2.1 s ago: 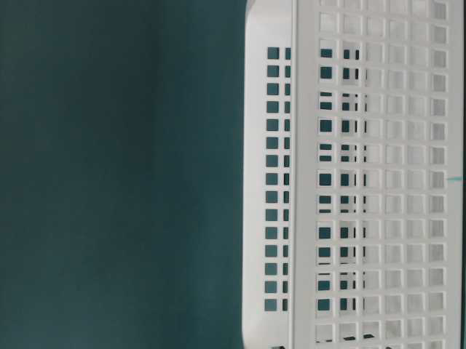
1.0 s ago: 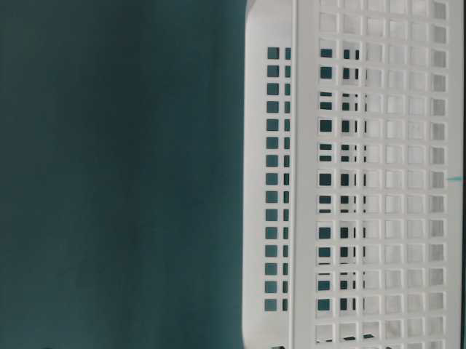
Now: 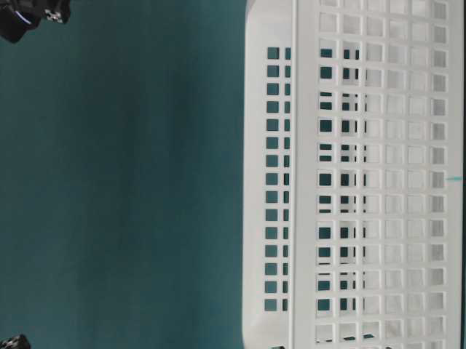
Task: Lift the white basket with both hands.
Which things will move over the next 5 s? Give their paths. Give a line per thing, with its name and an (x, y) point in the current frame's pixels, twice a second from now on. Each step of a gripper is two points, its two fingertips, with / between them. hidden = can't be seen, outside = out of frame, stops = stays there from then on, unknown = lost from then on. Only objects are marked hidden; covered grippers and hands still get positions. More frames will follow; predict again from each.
white plastic basket: (354, 178) (354, 178) (354, 178) (354, 178) (354, 178) (354, 176) (318, 176) (219, 174) (119, 169) (63, 169) (11, 170)
left gripper: outside outside (238, 337)/(237, 334) (293, 332)/(290, 326) (332, 339)/(328, 336) (346, 348)/(326, 340) (298, 348)/(279, 346) (172, 348)/(162, 347) (73, 348)/(66, 348) outside outside
right gripper: outside (206, 4)/(205, 7) (242, 5)/(240, 8) (297, 20)/(295, 24) (334, 9)/(331, 12) (353, 0)/(335, 2) (313, 0)/(292, 3) (255, 0)/(230, 7) outside outside outside

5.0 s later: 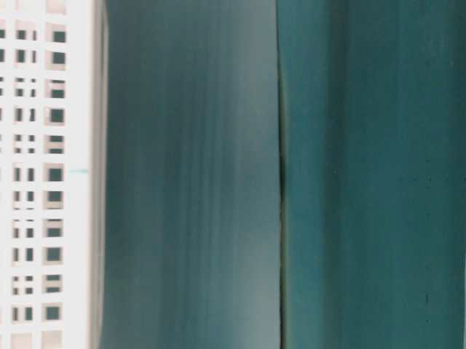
white plastic basket: (11, 170) (6, 168) (39, 167) (135, 168) (239, 175) (306, 182) (341, 180) (351, 180) (353, 180) (354, 175) (355, 169)
left gripper: outside outside outside (91, 348)/(86, 343) (204, 348)/(195, 347) (281, 348)/(267, 348) (327, 348)/(307, 348) (340, 348)/(318, 348) (343, 348)/(321, 346) (338, 337)/(323, 332) (321, 319)/(317, 314)
right gripper: outside outside outside outside (211, 0)/(196, 3) (309, 0)/(293, 6) (350, 0)/(332, 3) (361, 0)/(343, 3) (362, 0)/(346, 3) (360, 2)/(348, 6) (344, 12)/(338, 15)

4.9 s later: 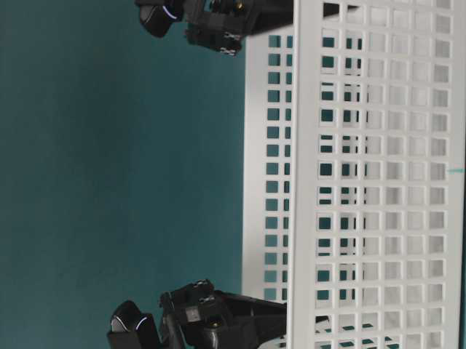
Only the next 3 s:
left gripper: (331, 322)/(325, 316) (294, 311)/(291, 308) (167, 313)/(162, 310) (63, 334)/(60, 329) (12, 345)/(7, 341) outside outside
right gripper: (357, 5)/(349, 9) (307, 33)/(303, 36) (191, 18)/(187, 21) (104, 28)/(72, 37) (56, 32)/(6, 44) (17, 38)/(0, 40) outside

